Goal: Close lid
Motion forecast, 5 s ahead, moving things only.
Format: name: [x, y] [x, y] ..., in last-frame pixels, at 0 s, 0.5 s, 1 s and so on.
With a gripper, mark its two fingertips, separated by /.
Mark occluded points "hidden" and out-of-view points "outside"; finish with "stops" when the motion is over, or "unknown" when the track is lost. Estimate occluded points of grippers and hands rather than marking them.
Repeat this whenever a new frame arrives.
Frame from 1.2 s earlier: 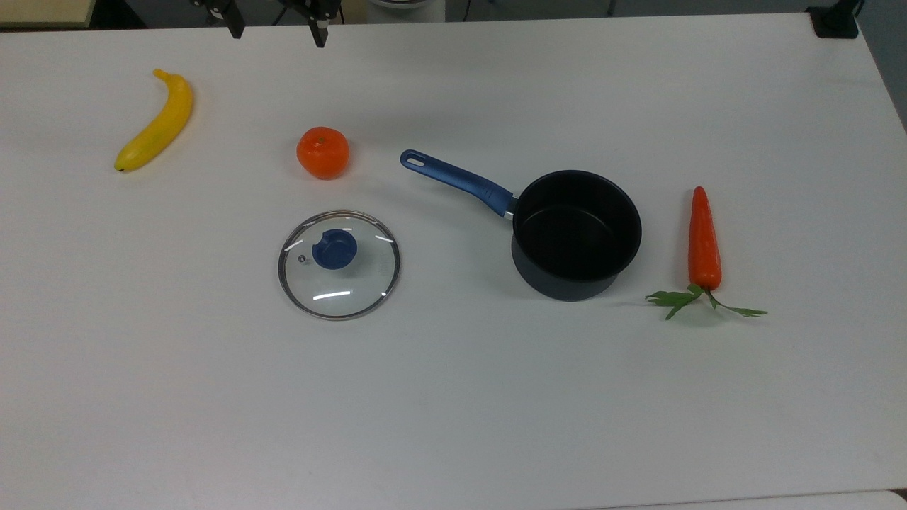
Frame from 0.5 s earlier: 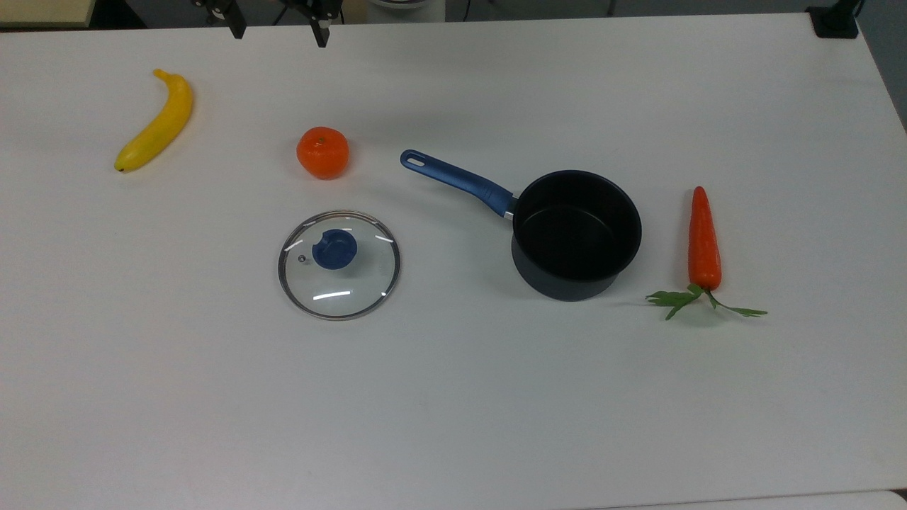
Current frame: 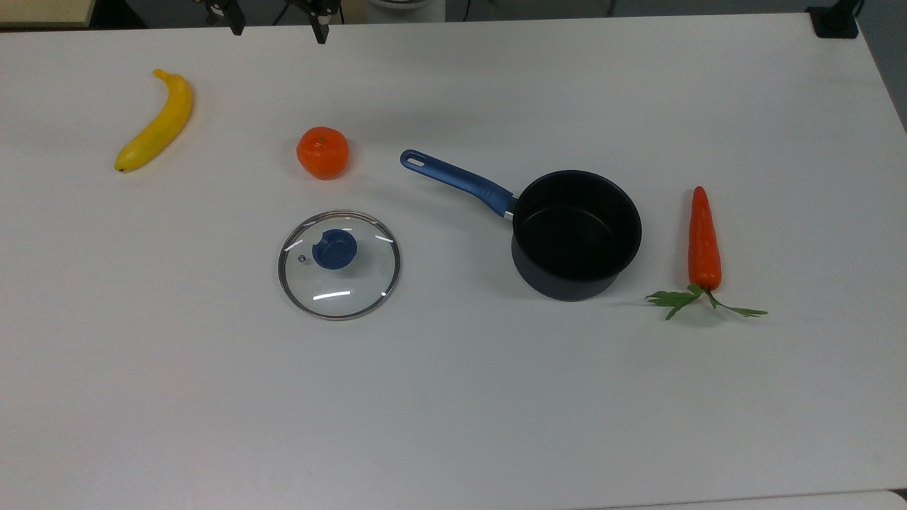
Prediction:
black robot gripper: [237, 34]/[322, 42] [240, 36]/[324, 44] [244, 40]/[328, 48] [237, 77]/[316, 90] [227, 147]/[297, 171] [262, 200]/[325, 227] [283, 218]/[344, 247] [292, 229]/[351, 258] [304, 237]/[359, 264] [307, 240]/[355, 264] [310, 242]/[351, 264]

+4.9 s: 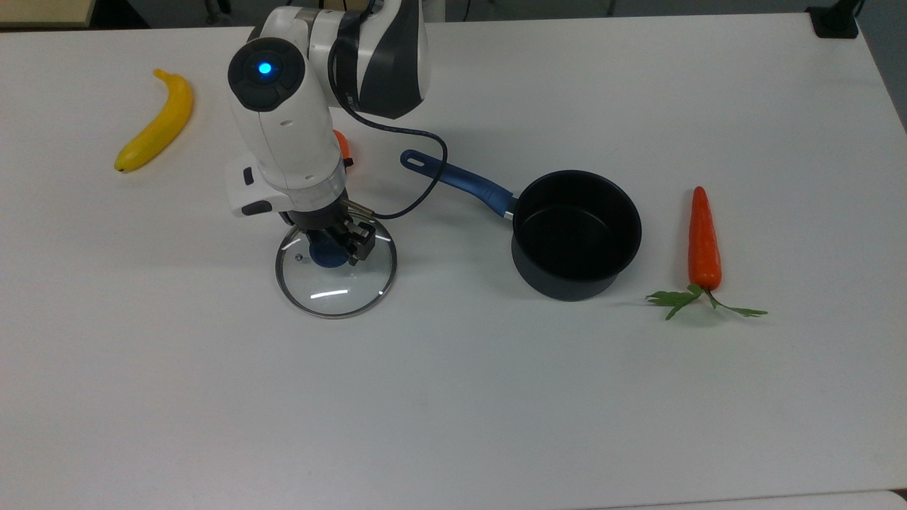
glass lid with blue knob: [336, 262] [335, 263] [305, 227] [319, 211] [424, 207] [528, 194] [563, 201] [576, 221] stops
black robot gripper: [310, 242]/[351, 264] [309, 242]/[350, 265] [277, 201]/[320, 226] [290, 181]/[337, 206] [401, 178]/[448, 199] [506, 169]/[557, 185] [542, 177]/[593, 191] [557, 197]/[608, 209] [561, 201]/[612, 213] [563, 207]/[612, 218] [545, 196]/[626, 214]

